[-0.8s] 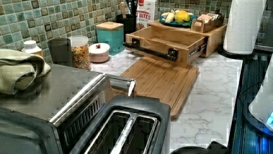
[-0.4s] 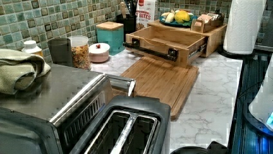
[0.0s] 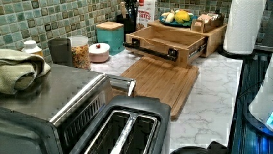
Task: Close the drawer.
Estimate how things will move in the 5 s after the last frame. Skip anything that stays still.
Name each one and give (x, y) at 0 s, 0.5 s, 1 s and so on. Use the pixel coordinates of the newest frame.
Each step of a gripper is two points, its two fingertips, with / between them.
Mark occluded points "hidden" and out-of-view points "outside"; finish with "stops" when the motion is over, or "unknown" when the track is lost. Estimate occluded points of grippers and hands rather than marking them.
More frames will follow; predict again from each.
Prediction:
wooden drawer with black handle: (165, 45) (165, 45) (165, 45) (165, 45) (165, 45) (166, 45) (167, 44) (175, 40) (183, 35) stops
black robot gripper: (132, 18)/(134, 17) (134, 31)/(136, 30) (136, 44)/(138, 43) (139, 55)/(141, 55) (139, 58)/(142, 58) (141, 59)/(143, 59) (143, 57)/(145, 57) (153, 52)/(155, 51) (164, 46)/(166, 45) stops

